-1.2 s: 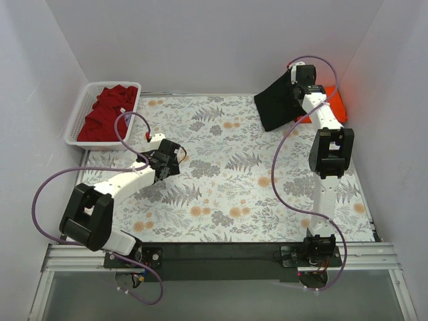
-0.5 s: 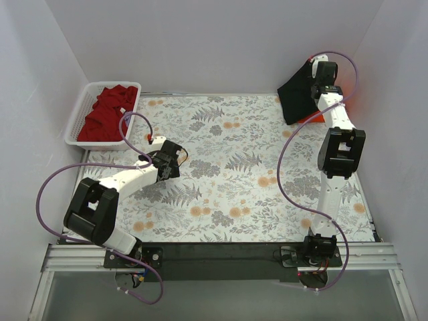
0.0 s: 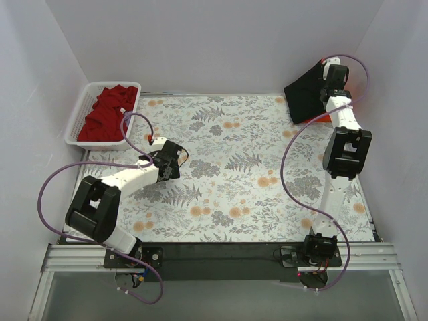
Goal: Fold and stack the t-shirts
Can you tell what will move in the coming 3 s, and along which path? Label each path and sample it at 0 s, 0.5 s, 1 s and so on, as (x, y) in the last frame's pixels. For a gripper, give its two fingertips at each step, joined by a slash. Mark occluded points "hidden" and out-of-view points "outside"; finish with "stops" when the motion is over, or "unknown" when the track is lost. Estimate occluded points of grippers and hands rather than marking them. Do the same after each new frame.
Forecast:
black t-shirt: (312, 95) (317, 100) stops
robot's left gripper: (147, 177)/(169, 174) (147, 179)/(169, 176) (148, 176)/(170, 173) (142, 162)/(165, 154) (124, 170)/(146, 160) stops
robot's right gripper: (333, 94)/(333, 94) (335, 104)/(343, 104) (328, 89)/(350, 86) (314, 100)/(343, 102) (323, 159)/(351, 164) (314, 168)/(341, 172) (312, 168)/(338, 172)

